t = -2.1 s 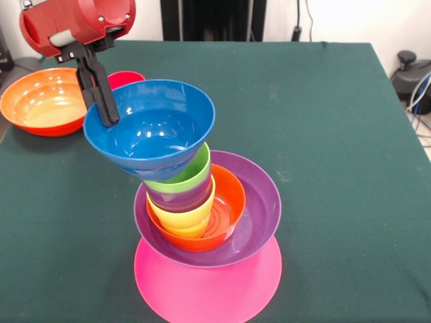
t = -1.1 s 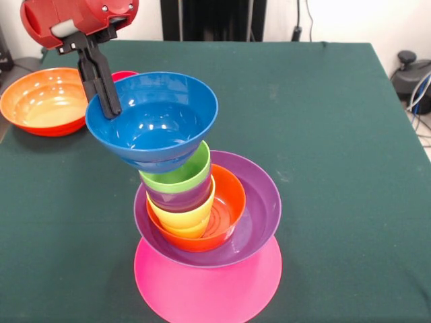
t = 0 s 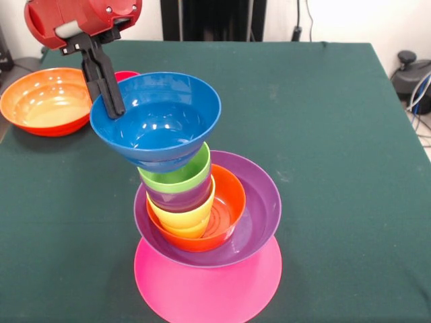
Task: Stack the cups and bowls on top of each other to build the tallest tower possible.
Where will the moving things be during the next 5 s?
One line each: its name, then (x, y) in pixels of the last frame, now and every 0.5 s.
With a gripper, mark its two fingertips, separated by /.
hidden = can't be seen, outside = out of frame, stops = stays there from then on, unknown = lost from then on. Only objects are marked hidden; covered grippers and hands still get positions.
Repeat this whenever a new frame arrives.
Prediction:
blue bowl: (156, 120) (160, 120) (168, 120) (172, 121) (175, 122) (180, 121) (188, 118) (191, 117) (178, 126) (169, 132) (168, 133)
gripper: (109, 114)/(109, 114) (112, 114)/(112, 114) (119, 114)/(119, 114) (125, 115)/(125, 115) (129, 116)/(129, 116) (131, 117)/(131, 117) (137, 115)/(137, 115) (144, 113)/(144, 113) (141, 113)/(141, 113) (130, 124)/(130, 124) (124, 128)/(124, 128)

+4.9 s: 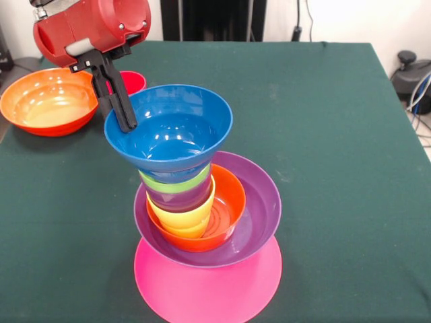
blue bowl: (168, 133) (168, 133) (168, 133) (168, 133) (172, 129) (170, 126) (156, 124) (149, 123) (149, 123) (151, 123) (155, 123)
gripper: (124, 128)/(124, 128) (124, 128)/(124, 128) (123, 128)/(123, 128) (124, 128)/(124, 128) (129, 125)/(129, 125) (129, 122)/(129, 122) (115, 121)/(115, 121) (106, 120)/(106, 120) (107, 120)/(107, 120) (109, 120)/(109, 120) (112, 120)/(112, 120)

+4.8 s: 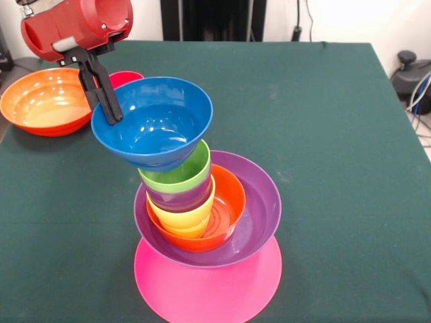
blue bowl: (153, 123) (157, 123) (160, 124) (161, 124) (162, 124) (165, 124) (168, 125) (170, 139) stops
gripper: (111, 120)/(111, 120) (115, 120)/(115, 120) (118, 121)/(118, 121) (119, 121)/(119, 121) (119, 121)/(119, 121) (122, 122)/(122, 122) (124, 122)/(124, 122) (142, 120)/(114, 125) (148, 118)/(119, 124) (146, 117)/(118, 123) (140, 112)/(112, 119)

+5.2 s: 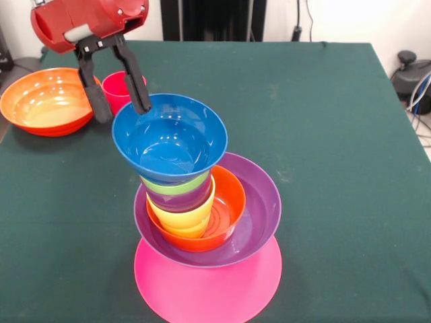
pink cup: (125, 98) (125, 98) (125, 98) (125, 98) (125, 98) (125, 98) (125, 98) (125, 98) (125, 98) (139, 93) (136, 86)
gripper: (138, 109)/(109, 115) (113, 86)/(83, 93) (83, 60)/(57, 65) (106, 70)/(84, 72) (123, 82)/(104, 82) (123, 84)/(106, 83) (120, 75)/(104, 72) (136, 73)/(120, 70) (155, 84)/(139, 81) (171, 93)/(157, 90) (168, 91)/(153, 87)

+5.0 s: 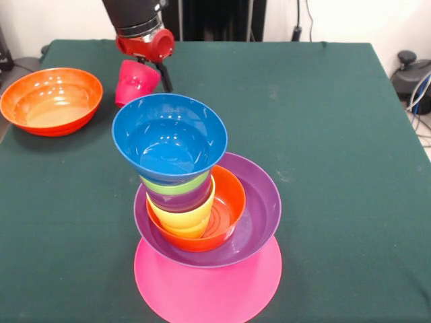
pink cup: (136, 85) (122, 86) (115, 87) (103, 74) (120, 40) (137, 10) (121, 0) (99, 0) hidden (181, 8) (197, 29)
large orange bowl: (51, 102) (51, 102) (44, 103) (38, 104) stops
gripper: (166, 91)/(152, 87) (141, 85)/(141, 85) (137, 89)/(137, 89) (122, 77)/(122, 77) (137, 36)/(137, 36) outside outside outside outside outside outside

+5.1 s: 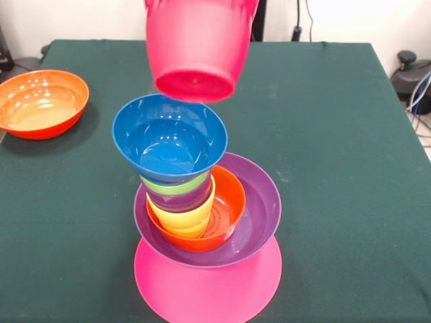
pink cup: (201, 34) (178, 46) (183, 5) (196, 1) (200, 10) (196, 13) (180, 0) (162, 6) (161, 28) (176, 56) (189, 77)
gripper: outside outside outside outside outside outside outside outside (171, 6)/(171, 6) (189, 50)/(189, 50) (204, 74)/(204, 74)

